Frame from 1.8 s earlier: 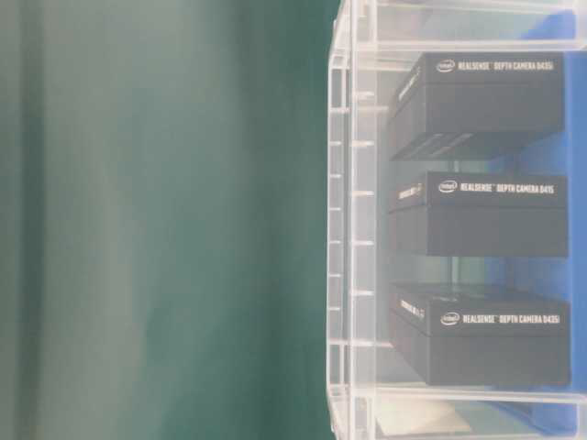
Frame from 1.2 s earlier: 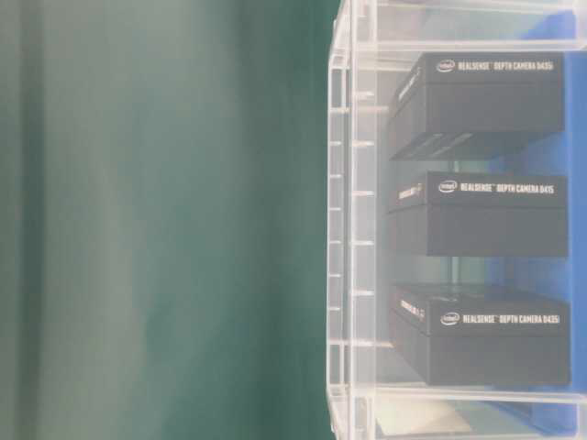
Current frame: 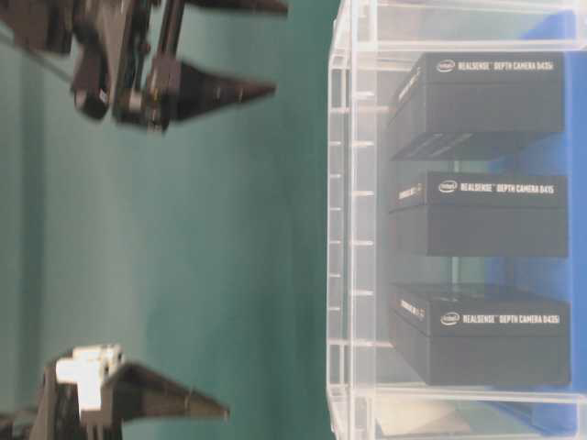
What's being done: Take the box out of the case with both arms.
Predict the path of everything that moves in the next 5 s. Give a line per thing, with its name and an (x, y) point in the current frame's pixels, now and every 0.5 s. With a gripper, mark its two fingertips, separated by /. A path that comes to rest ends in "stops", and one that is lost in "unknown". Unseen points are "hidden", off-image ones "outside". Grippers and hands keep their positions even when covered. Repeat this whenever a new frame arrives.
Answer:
left gripper: (227, 412)/(229, 438) (238, 341)/(242, 410) (247, 298)/(252, 384) (254, 279)/(259, 364) (260, 277)/(264, 362) (262, 276)/(266, 361) (262, 276)/(266, 361) (286, 278)/(291, 362) (349, 278)/(352, 362) (393, 276)/(395, 360) (408, 279)/(410, 363)
right gripper: (274, 88)/(287, 9) (278, 131)/(290, 54) (280, 149)/(292, 74) (280, 150)/(292, 74) (282, 151)/(294, 75) (285, 151)/(296, 75) (285, 151)/(296, 76) (304, 152)/(312, 76) (355, 152)/(359, 76) (394, 153)/(399, 78) (407, 161)/(413, 87)

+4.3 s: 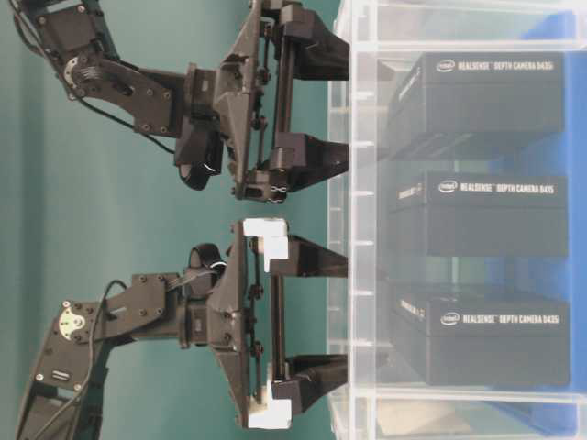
black RealSense D435i box: (476, 104) (476, 107) (476, 110) (476, 112) (475, 107) (427, 106) (347, 107) (277, 107) (239, 107) (202, 107) (195, 107)
black RealSense D435i box: (479, 334) (479, 334) (479, 334) (479, 335) (478, 337) (431, 334) (352, 329) (278, 325) (220, 326) (162, 328) (152, 328)
left gripper: (388, 274)/(390, 358) (403, 278)/(404, 362) (418, 282)/(419, 365) (430, 288)/(431, 367) (430, 292)/(431, 365) (385, 290)/(386, 362) (310, 285)/(312, 358) (240, 281)/(242, 356) (188, 282)/(191, 358) (136, 284)/(140, 361) (127, 284)/(131, 361)
right gripper: (390, 150)/(394, 75) (402, 158)/(408, 84) (414, 165)/(421, 92) (425, 170)/(432, 100) (426, 160)/(431, 95) (384, 155)/(390, 93) (314, 154)/(321, 91) (250, 153)/(258, 89) (209, 151)/(218, 88) (168, 150)/(178, 86) (160, 149)/(171, 85)

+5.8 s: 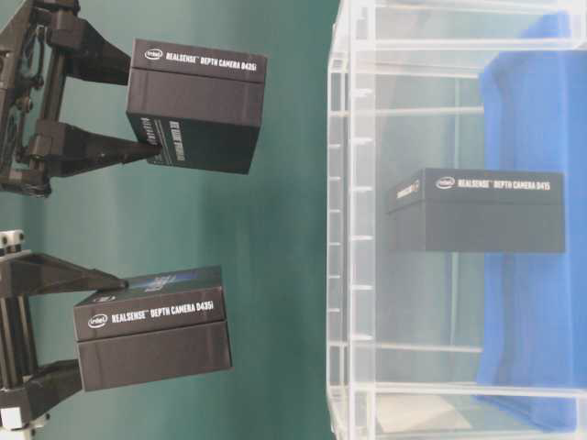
black RealSense D435i box: (195, 107) (189, 101) (182, 95) (150, 58) (125, 13) (116, 1) (176, 2) (235, 3) (295, 5) (514, 13) (570, 29)
black RealSense D435i box: (152, 328) (142, 329) (132, 330) (102, 354) (67, 407) (79, 414) (149, 418) (219, 422) (289, 426) (512, 429) (569, 424)
left gripper: (127, 284)/(131, 361) (117, 280)/(121, 362) (107, 276)/(110, 362) (67, 285)/(72, 392) (0, 336)/(4, 438) (1, 350)/(1, 438) (68, 357)/(68, 438) (135, 364)/(135, 438) (202, 371)/(202, 438) (493, 371)/(491, 438) (565, 362)/(564, 438)
right gripper: (160, 149)/(171, 85) (154, 148)/(164, 80) (147, 146)/(157, 74) (108, 120)/(119, 27) (45, 37)/(57, 0) (29, 18)/(42, 0) (91, 23)/(103, 0) (152, 28)/(164, 0) (213, 33)/(225, 0) (507, 47)/(519, 0) (576, 57)/(584, 0)

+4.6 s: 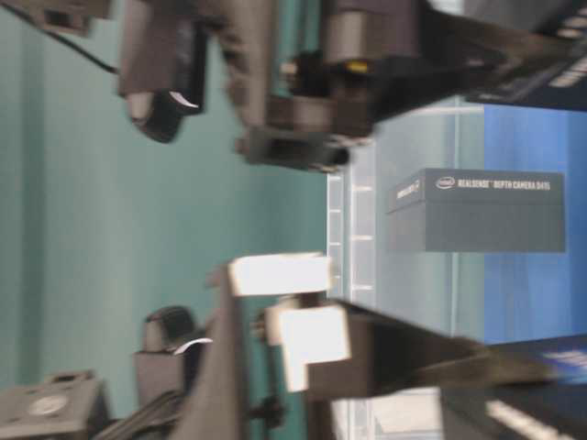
black RealSense D435i box: (561, 15) (572, 33) (583, 52) (585, 60) stops
black RealSense D435i box: (559, 429) (571, 422) (583, 415) (585, 412) stops
left gripper: (555, 370)/(553, 438) (568, 360)/(567, 438) (582, 350)/(581, 438) (585, 332)/(585, 438) (493, 310)/(502, 438) (228, 330)/(235, 438) (127, 367)/(132, 438) (119, 413)/(124, 438) (115, 438)/(119, 438) outside outside
right gripper: (571, 49)/(582, 0) (577, 59)/(584, 0) (584, 69)/(585, 0) (584, 69)/(585, 0) (476, 72)/(489, 0) (271, 35)/(285, 0) (191, 16)/(204, 0) (180, 6)/(194, 0) (174, 0)/(188, 0) outside outside

